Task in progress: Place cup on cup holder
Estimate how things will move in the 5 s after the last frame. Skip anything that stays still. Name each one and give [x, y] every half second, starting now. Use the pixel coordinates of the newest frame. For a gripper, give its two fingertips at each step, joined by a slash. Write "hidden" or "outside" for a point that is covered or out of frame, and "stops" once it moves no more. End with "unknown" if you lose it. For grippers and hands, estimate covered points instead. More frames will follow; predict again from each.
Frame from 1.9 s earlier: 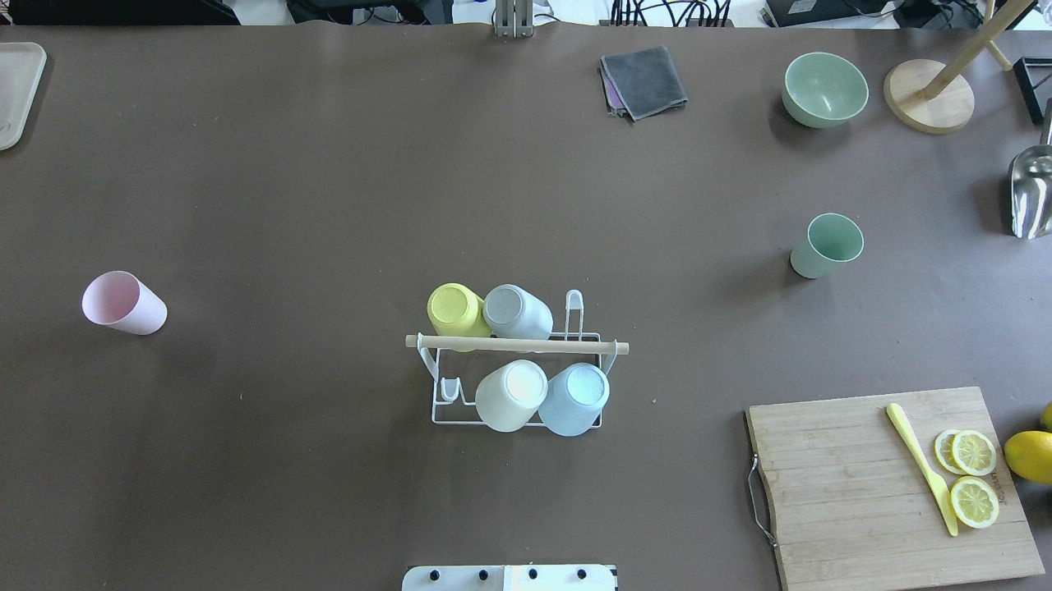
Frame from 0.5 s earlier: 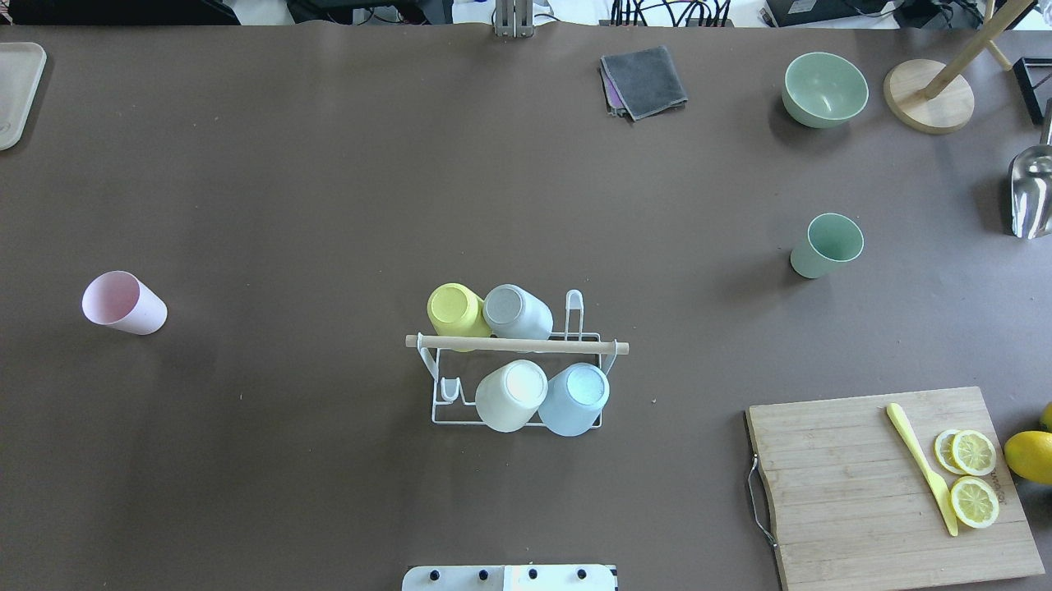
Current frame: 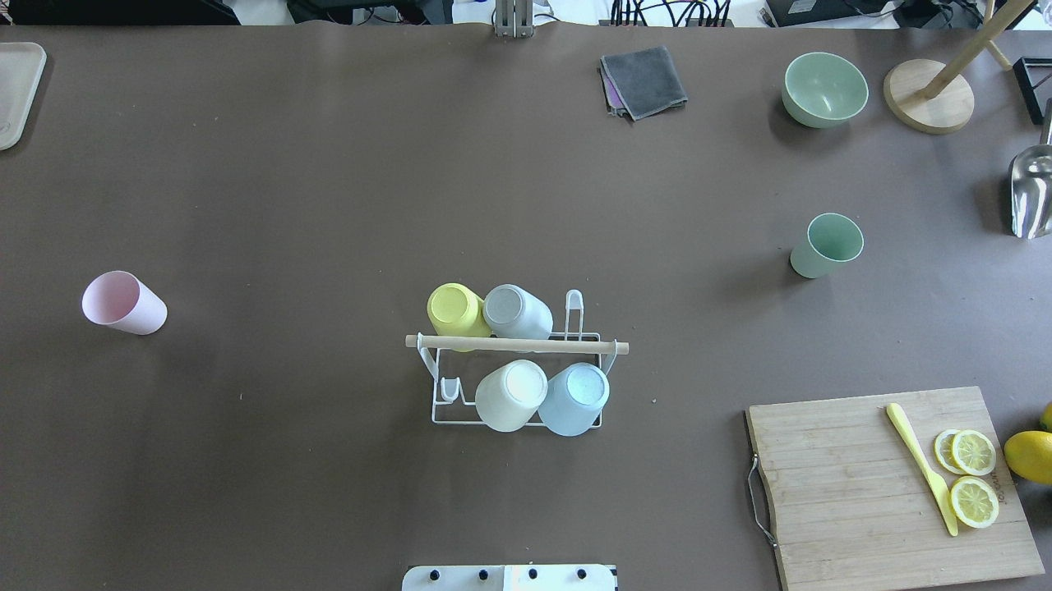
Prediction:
robot's left gripper: outside outside outside outside outside outside/[21, 159] [40, 196]/[106, 207] [89, 208]/[152, 221] [114, 221]/[173, 235] [128, 242]/[185, 258] [134, 259]/[188, 276]
robot's right gripper: outside [1027, 250]/outside [1011, 234]/outside [925, 244]/[978, 214] [864, 239]/[912, 203] [830, 219]/[879, 183] [795, 205]/[842, 168] [767, 201]/[809, 161] [768, 219]/[795, 171] [776, 243]/[793, 193] [785, 264]/[797, 214]

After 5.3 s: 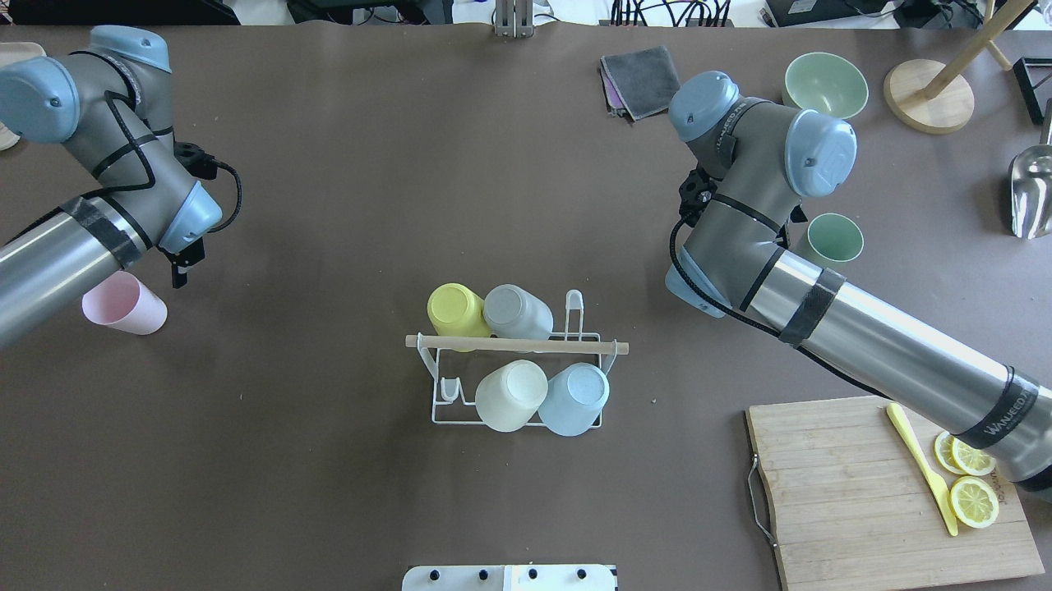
pink cup: [125, 304] [125, 304] [126, 305] [125, 305] [123, 304] [116, 302] [92, 276] [71, 228] [92, 185] [129, 145] [165, 105]
robot's left gripper: [132, 266]/[185, 283] [133, 286]/[186, 304] [127, 295]/[179, 315] [123, 303]/[175, 324] [121, 308]/[172, 330] [118, 311]/[155, 329] [99, 293]/[136, 311] [76, 237]/[115, 256] [84, 184]/[121, 206] [126, 126]/[162, 149] [202, 80]/[237, 101]
robot's right gripper: [792, 274]/[801, 224] [801, 279]/[807, 229] [806, 279]/[811, 229] [809, 280]/[815, 230] [813, 282]/[819, 232] [822, 283]/[827, 233] [826, 282]/[831, 233] stops

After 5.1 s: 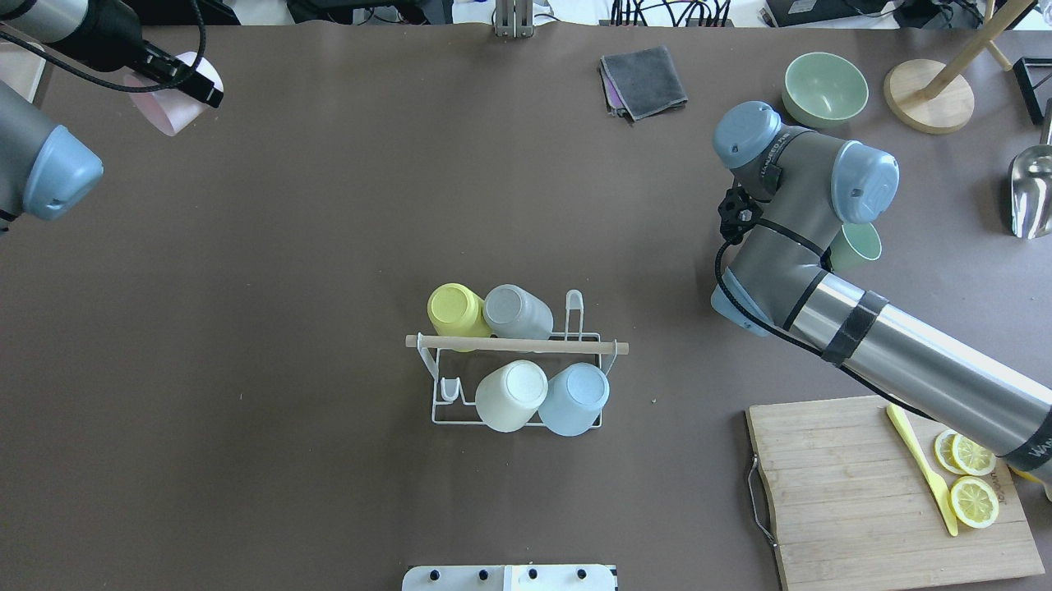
pink cup: [174, 95] [259, 94] [337, 103] [368, 187] [399, 271] [423, 329] [435, 351] [443, 369] [443, 371] [442, 367] [440, 357]
mint green cup: [843, 250] [857, 245] [873, 241] [900, 239] [927, 237] [928, 237] [891, 239] [855, 225] [828, 184] [761, 191] [635, 239]
robot's left gripper: [228, 79]/[262, 99] [316, 60]/[351, 81] [356, 92]/[390, 120] [411, 163]/[445, 195] [429, 248]/[467, 289] [424, 305]/[461, 349] [439, 330]/[475, 373] [445, 334]/[481, 377] [446, 337]/[481, 379] [446, 333]/[482, 374] [440, 322]/[477, 361]
robot's right gripper: [833, 280]/[836, 240] [842, 278]/[845, 241] [870, 254]/[878, 215] [908, 255]/[917, 213] [922, 270]/[930, 226] [925, 269]/[930, 224] [887, 291]/[887, 244] [829, 263]/[826, 214] [785, 210]/[788, 157] [722, 195]/[732, 148] [577, 266]/[596, 224]

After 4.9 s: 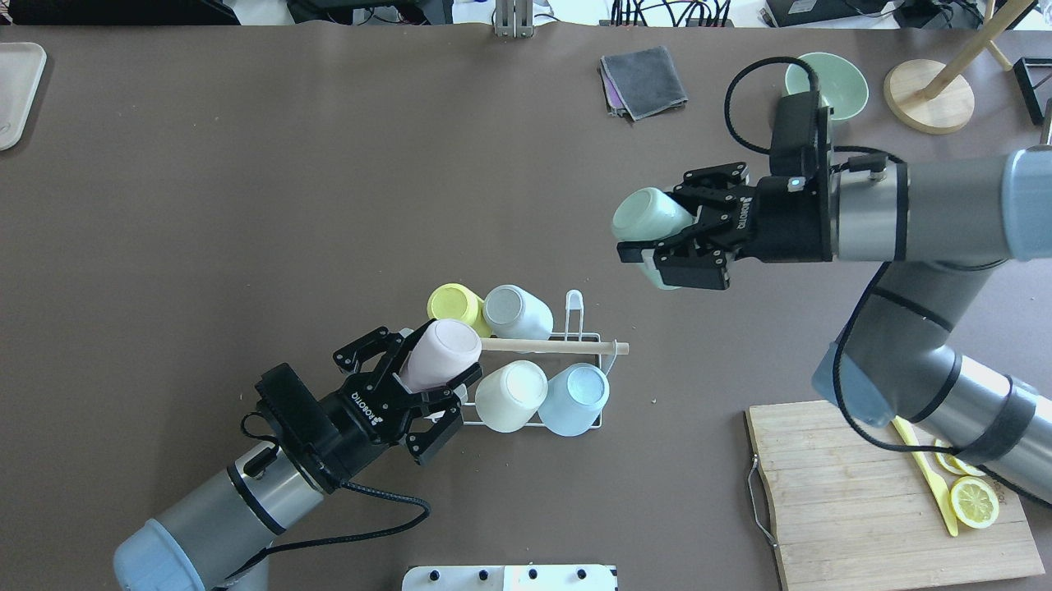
pink cup: [439, 358] [443, 355] [447, 359] [448, 365] [449, 375] [450, 386] stops
mint green cup: [657, 235] [578, 250] [563, 245] [557, 247] [557, 264] [560, 284] [561, 294] [560, 298] [566, 304] [577, 312] [577, 312]
robot's left gripper: [441, 324]/[478, 363] [444, 320]/[481, 358] [447, 323]/[484, 361] [448, 330]/[485, 368] [436, 323]/[486, 376] [420, 272]/[475, 326] [380, 155]/[435, 213] [320, 115]/[369, 170] [275, 116]/[322, 165] [223, 128]/[272, 170] [169, 153]/[224, 188]
robot's right gripper: [612, 249]/[629, 205] [532, 269]/[555, 227] [525, 239]/[552, 197] [517, 253]/[543, 212] [512, 282]/[537, 241] [516, 295]/[540, 254] [521, 309]/[544, 268] [520, 311]/[545, 266] [522, 316]/[553, 259] [522, 311]/[553, 254] [532, 291]/[564, 234]

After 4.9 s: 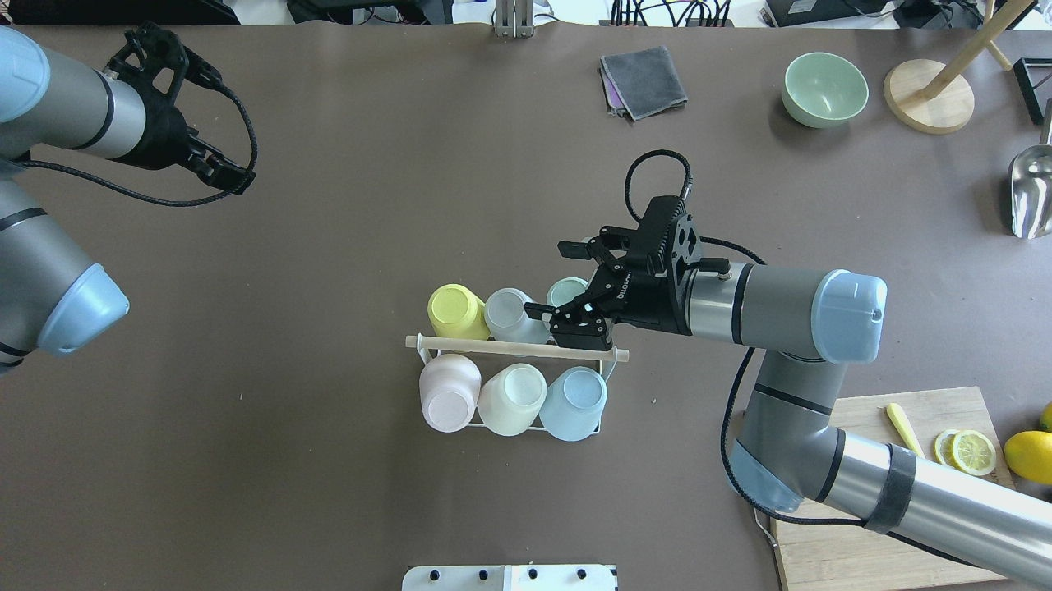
robot's left gripper: [186, 147]/[239, 184] [105, 154]/[166, 184] outside/[6, 199] outside outside outside outside outside outside stops
robot's right gripper: [526, 299]/[559, 243] [580, 261]/[617, 209] [733, 261]/[782, 226] [942, 264]/[1004, 255] outside outside outside stops

